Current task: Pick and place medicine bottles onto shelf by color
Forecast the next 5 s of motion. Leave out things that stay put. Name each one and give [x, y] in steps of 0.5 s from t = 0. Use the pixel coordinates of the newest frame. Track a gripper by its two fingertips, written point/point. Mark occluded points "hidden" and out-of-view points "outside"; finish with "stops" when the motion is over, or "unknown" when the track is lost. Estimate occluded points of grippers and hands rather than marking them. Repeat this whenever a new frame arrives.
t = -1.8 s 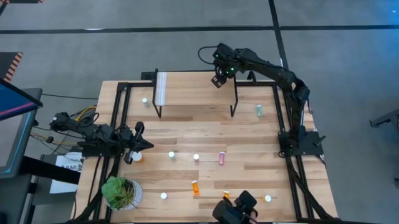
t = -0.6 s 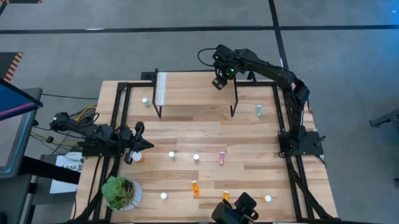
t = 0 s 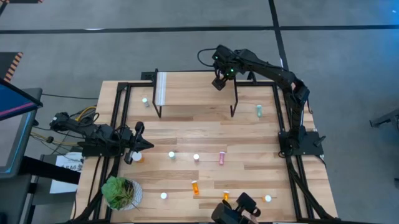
robot's right gripper: [218, 85]/[228, 75] [218, 81]/[228, 70] [222, 75]/[232, 63] [219, 89]/[226, 72] [218, 136]/[220, 118] [220, 164]/[217, 143] [204, 151]/[206, 133] [200, 145]/[202, 127] [199, 142]/[201, 124] [199, 138]/[204, 124] [199, 135]/[204, 123]

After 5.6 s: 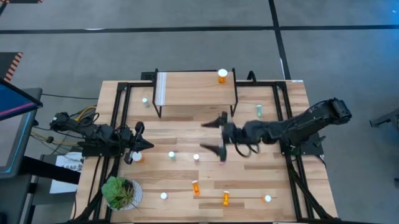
robot's left gripper: [154, 147]/[154, 147] [154, 147]/[154, 147] [154, 145]/[154, 145] [152, 141]/[152, 141] [142, 134]/[142, 134] [152, 139]/[152, 139] [146, 146]/[146, 146] [137, 147]/[137, 147] [135, 151]/[135, 157] [136, 151]/[136, 160] [137, 149]/[137, 159]
robot's right gripper: [200, 146]/[201, 126] [207, 169]/[204, 146] [206, 165]/[204, 144] [203, 158]/[203, 135] stops

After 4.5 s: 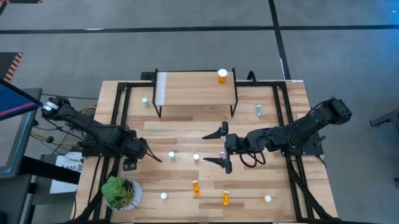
large orange pill bottle with white cap: hidden hidden hidden [148, 148] [153, 146] hidden [154, 142] [162, 137] [168, 136] [172, 136] [175, 137]
robot's left gripper: [136, 151]/[136, 160] [137, 149]/[137, 159] [143, 142]/[143, 153] [147, 139]/[148, 151] [148, 140]/[149, 153] [149, 144]/[150, 151] [155, 139]/[156, 147] [165, 132]/[164, 141] [170, 130]/[168, 140] [173, 132]/[172, 142] [175, 131]/[174, 141]
robot's right gripper: [203, 159]/[203, 138] [203, 159]/[203, 138] [203, 157]/[202, 136] [203, 157]/[202, 136] [203, 158]/[202, 137] [203, 158]/[202, 137] [203, 158]/[202, 138] [200, 147]/[202, 129] [190, 146]/[192, 130] [184, 148]/[184, 131] [177, 146]/[179, 131]

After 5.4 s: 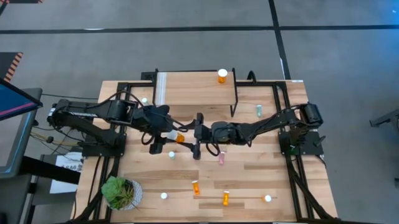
large orange pill bottle with white cap: [176, 136] [177, 135] [177, 133] [177, 131] [179, 125] [196, 110] [214, 97] [212, 100] [208, 112] [204, 118] [202, 121]
robot's left gripper: [177, 131]/[175, 141] [178, 130]/[177, 140] [178, 128]/[177, 138] [176, 122]/[176, 133] [175, 114]/[176, 129] [165, 109]/[166, 124] [170, 112]/[172, 127] [175, 115]/[177, 128] [183, 119]/[184, 133] [198, 122]/[198, 135] [197, 119]/[198, 132]
robot's right gripper: [177, 143]/[179, 128] [177, 140]/[179, 128] [178, 138]/[179, 131] [178, 136]/[180, 129] [178, 131]/[181, 124] [192, 115]/[197, 109] [214, 101]/[219, 97] [211, 102]/[217, 98] [206, 120]/[208, 113] [201, 127]/[202, 120] [201, 128]/[201, 120]

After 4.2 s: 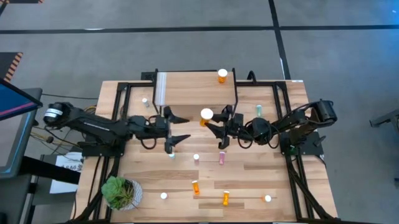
large orange pill bottle with white cap: [206, 117] [203, 119] [201, 122] [199, 124] [196, 126] [195, 128] [194, 128] [193, 129] [192, 132] [191, 134] [191, 135]
robot's left gripper: [190, 121]/[191, 135] [198, 122]/[198, 135] [198, 120]/[198, 133] [198, 121]/[198, 134] [198, 124]/[198, 137] [198, 128]/[198, 135] [198, 127]/[198, 135] [192, 127]/[193, 135] [191, 132]/[191, 140] stops
robot's right gripper: [205, 124]/[206, 116] [201, 127]/[202, 119] [200, 128]/[201, 120] [200, 130]/[201, 122] [195, 134]/[196, 126] [195, 134]/[196, 125] [195, 136]/[196, 125] [203, 139]/[204, 127] [200, 139]/[201, 128] [192, 141]/[194, 129] [190, 140]/[192, 129]

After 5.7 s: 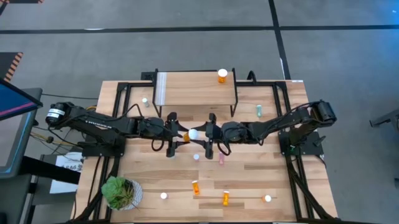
large orange pill bottle with white cap: [191, 135] [195, 128] [213, 97] [222, 89] stops
robot's left gripper: [190, 131]/[190, 142] [186, 121]/[188, 132] [183, 118]/[185, 130] [183, 119]/[186, 130] [185, 121]/[187, 132] [185, 122]/[187, 133] [185, 122]/[187, 133] [185, 122]/[187, 133] [188, 123]/[190, 134] stops
robot's right gripper: [190, 140]/[192, 130] [194, 132]/[197, 122] [209, 100]/[215, 93] [219, 91]/[225, 85] [219, 92]/[225, 86] [218, 92]/[225, 86] stops

